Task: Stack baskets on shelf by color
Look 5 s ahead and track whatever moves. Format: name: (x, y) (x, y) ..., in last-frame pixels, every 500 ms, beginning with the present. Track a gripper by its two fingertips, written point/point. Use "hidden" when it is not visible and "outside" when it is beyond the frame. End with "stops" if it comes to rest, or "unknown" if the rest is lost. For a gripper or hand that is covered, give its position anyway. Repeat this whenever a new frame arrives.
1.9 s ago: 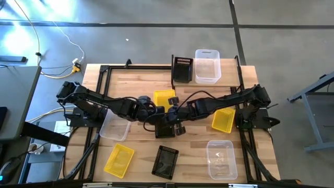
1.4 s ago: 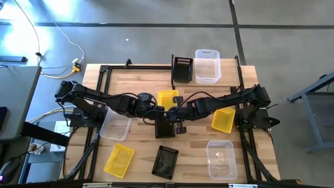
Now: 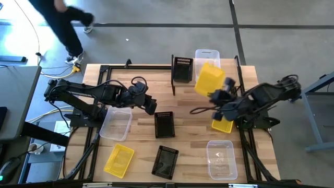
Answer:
yellow basket: (210, 80) (228, 67) (235, 68) (237, 72) (234, 74) (236, 72) (232, 66) (235, 54) (233, 65) (230, 72) (229, 72)
robot's left gripper: (152, 97)/(156, 100) (152, 95)/(156, 98) (152, 93)/(156, 96) (152, 92)/(156, 95) (152, 92)/(156, 95) (152, 90)/(156, 92) (152, 89)/(156, 92) (155, 88)/(159, 92) stops
robot's right gripper: (208, 94)/(208, 94) (229, 82)/(229, 82) (235, 82)/(235, 81) (236, 87)/(236, 87) (235, 89)/(235, 89) (237, 86)/(237, 86) (232, 81)/(232, 81) (234, 70)/(234, 70) (235, 78)/(235, 78) (233, 86)/(233, 86) (232, 85)/(232, 85)

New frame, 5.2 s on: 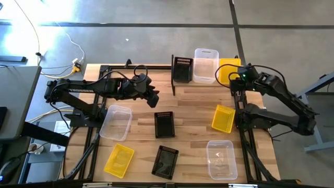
robot's left gripper: (155, 88)/(159, 91) (155, 88)/(159, 91) (155, 88)/(159, 91) (155, 88)/(159, 91) (155, 88)/(159, 91) (155, 88)/(159, 92) (155, 97)/(157, 102) (155, 100)/(157, 105) (152, 102)/(153, 108) stops
robot's right gripper: (232, 84)/(232, 84) (231, 84)/(231, 83) (233, 83)/(233, 80) (234, 82)/(235, 79) (233, 85)/(234, 81) (229, 88)/(230, 85) (225, 97)/(225, 96) (216, 103)/(216, 103) (210, 130)/(210, 129) (217, 149)/(217, 147) (224, 160)/(225, 157)

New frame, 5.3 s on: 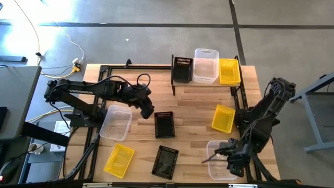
clear plastic bin: (222, 160) (222, 160) (221, 159) (222, 159) (217, 167) (204, 155) (199, 116) (196, 79) (207, 54) (213, 53) (211, 56)
robot's left gripper: (151, 103)/(154, 107) (151, 103)/(154, 107) (151, 103)/(154, 107) (151, 103)/(154, 107) (151, 102)/(154, 106) (150, 97)/(154, 101) (150, 97)/(152, 101) (147, 92)/(150, 96) (146, 87)/(149, 91) (145, 84)/(148, 88) (145, 83)/(148, 87)
robot's right gripper: (228, 169)/(227, 163) (230, 183)/(229, 174) (225, 183)/(224, 174) (225, 179)/(225, 179) (219, 187)/(219, 187) (206, 175)/(206, 175) (202, 138)/(202, 138) (194, 100)/(194, 100) (205, 74)/(205, 74) (214, 74)/(214, 74) (211, 74)/(211, 74)

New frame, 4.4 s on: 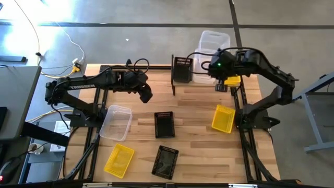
clear plastic bin: (214, 53) (211, 56) (210, 58) (211, 58) (212, 59) (211, 61) stops
robot's left gripper: (145, 85)/(149, 89) (145, 84)/(148, 88) (144, 83)/(148, 87) (144, 83)/(148, 87) (144, 83)/(148, 87) (144, 83)/(148, 87) (145, 85)/(148, 89) (148, 94)/(151, 98) (155, 108)/(156, 113) (158, 122)/(159, 130) (162, 133)/(161, 141)
robot's right gripper: (213, 74)/(213, 74) (212, 73)/(212, 73) (210, 75)/(210, 75) (211, 75)/(211, 75) (213, 75)/(213, 75) (213, 76)/(213, 73) (215, 76)/(216, 72) (215, 78)/(217, 74) (203, 90)/(205, 87) (200, 99)/(203, 97) (200, 103)/(202, 100)

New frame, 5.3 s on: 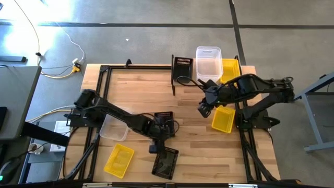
black basket: (164, 125) (165, 118) (166, 111) (165, 92) (164, 65) (167, 50) (173, 51) (179, 60) (183, 66) (182, 66) (182, 69)
robot's left gripper: (163, 135)/(163, 142) (162, 138)/(161, 140) (162, 135)/(162, 135) (161, 103)/(161, 103) (161, 80)/(161, 80) (163, 64)/(163, 64) (173, 68)/(173, 68) (177, 76)/(177, 76) (178, 79)/(178, 79) (177, 78)/(177, 78) (178, 75)/(178, 78)
robot's right gripper: (200, 103)/(202, 100) (200, 103)/(202, 100) (200, 101)/(203, 98) (200, 89)/(203, 86) (192, 75)/(196, 73) (197, 64)/(200, 62) (205, 59)/(209, 57) (207, 61)/(211, 60) stops

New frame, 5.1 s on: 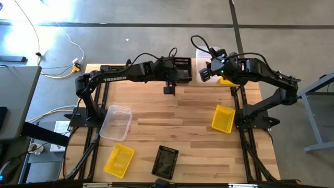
yellow basket: (223, 119) (223, 119) (223, 119) (223, 119) (223, 119) (223, 119) (223, 119) (224, 122) (222, 111) (219, 97) (217, 82)
robot's left gripper: (179, 75)/(179, 78) (177, 71)/(178, 76) (167, 78)/(167, 83) (159, 91)/(159, 96) (155, 97)/(155, 101) (155, 99)/(155, 104) (155, 98)/(155, 103) stops
robot's right gripper: (207, 62)/(211, 60) (205, 72)/(208, 70) (210, 92)/(213, 90) (210, 107)/(213, 104) (219, 122)/(221, 119) (219, 129)/(221, 127) (220, 133)/(222, 130) (220, 133)/(220, 133) (217, 132)/(217, 132) (222, 113)/(222, 113) (219, 95)/(219, 95)

